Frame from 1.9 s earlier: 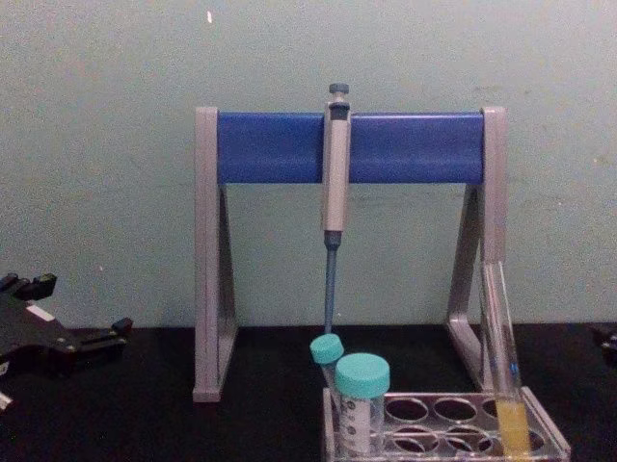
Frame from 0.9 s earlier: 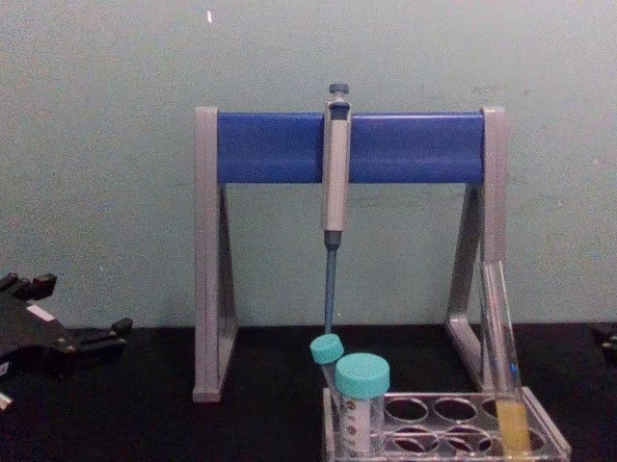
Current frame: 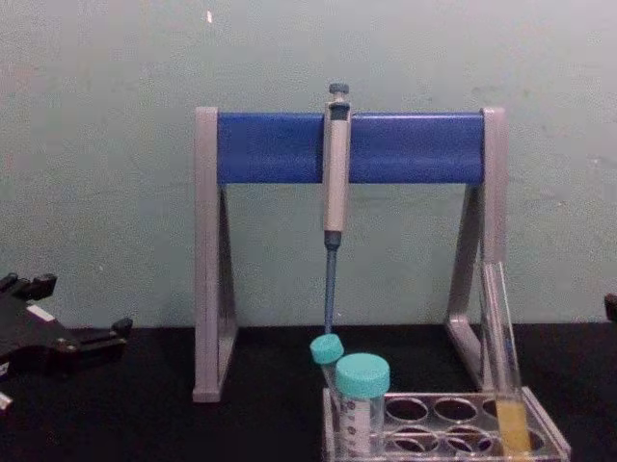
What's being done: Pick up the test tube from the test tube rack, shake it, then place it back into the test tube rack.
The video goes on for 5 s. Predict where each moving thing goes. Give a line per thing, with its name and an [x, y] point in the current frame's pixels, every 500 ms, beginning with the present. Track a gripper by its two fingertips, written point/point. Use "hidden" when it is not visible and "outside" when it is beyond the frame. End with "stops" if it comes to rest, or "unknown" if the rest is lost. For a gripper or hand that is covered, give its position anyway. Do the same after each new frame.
robot's right gripper: [613, 303]/outside [590, 304]/outside [523, 309]/[576, 260] [488, 327]/[538, 287] [476, 338]/[521, 304] [474, 333]/[517, 304] [473, 351]/[513, 320] [476, 347]/[518, 315] [476, 346]/[518, 314] [476, 346]/[517, 314] [481, 340]/[509, 319]

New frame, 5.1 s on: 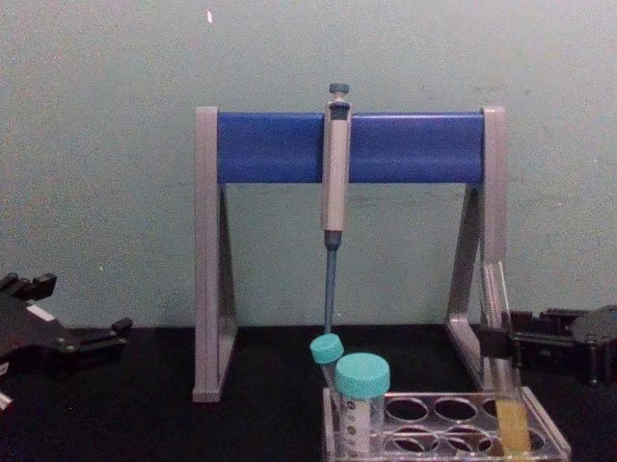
glass test tube with yellow liquid: [507, 379] [512, 378] [513, 377] [516, 328] [520, 267] [524, 219] [529, 227] [535, 235] [537, 221] [538, 192] [541, 205]
robot's right gripper: [484, 338]/[507, 321] [494, 333]/[504, 325] [494, 333]/[504, 325] [493, 310]/[502, 304] [512, 218]/[522, 213] [511, 164]/[524, 158] [512, 167]/[524, 162] [502, 167]/[512, 162] [572, 186]/[583, 177] [550, 137]/[563, 132] [528, 144]/[537, 143]

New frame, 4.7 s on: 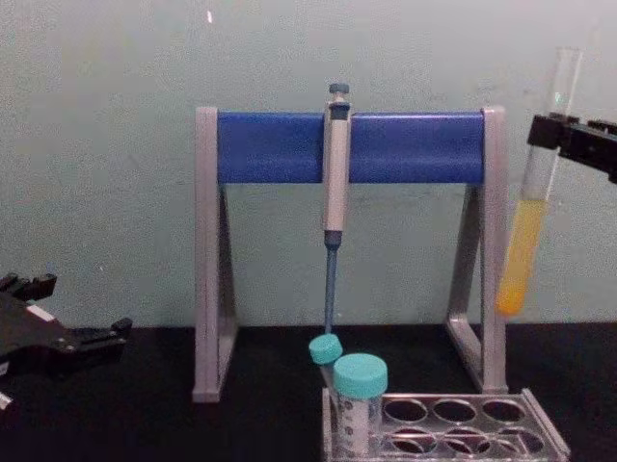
glass test tube with yellow liquid: [538, 181] [543, 221] [566, 195] [506, 186] [532, 193] [557, 201] [522, 206] [486, 212] [501, 229] [516, 245] [527, 266]
robot's right gripper: [536, 127]/[548, 124] [536, 161]/[545, 158] [554, 140]/[567, 134] [505, 129]/[517, 128] [505, 156]/[514, 153] [551, 145]/[562, 141] [503, 134]/[513, 131] [481, 154]/[490, 150] [523, 164]/[532, 158] [516, 175]/[525, 168] [515, 210]/[523, 203]

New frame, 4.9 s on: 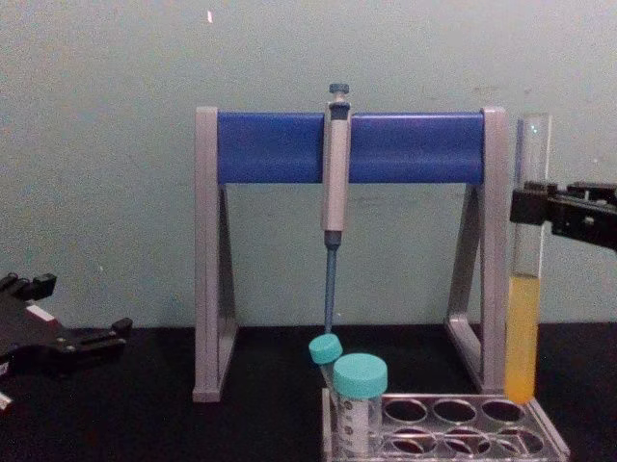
glass test tube with yellow liquid: [527, 259] [526, 295] [523, 318] [520, 336] [519, 351] [517, 359] [516, 366] [516, 374] [516, 378] stops
robot's right gripper: [515, 202]/[523, 195] [514, 238]/[522, 230] [509, 262]/[518, 254] [506, 282]/[514, 274] [504, 301]/[512, 292] [501, 308]/[509, 300] [498, 324]/[507, 315] [499, 333]/[508, 324] stops

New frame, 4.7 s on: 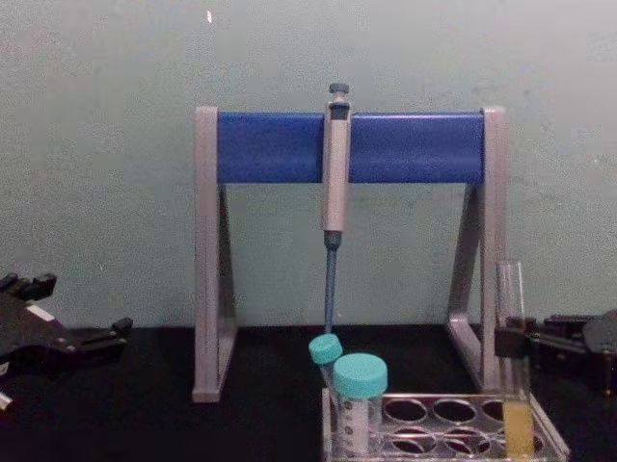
robot's right gripper: [499, 336]/[508, 327] [499, 335]/[508, 327] [489, 341]/[509, 321] [483, 350]/[518, 314] [483, 350]/[519, 314] [516, 292]/[559, 262] [596, 283]/outside [594, 365]/outside stops

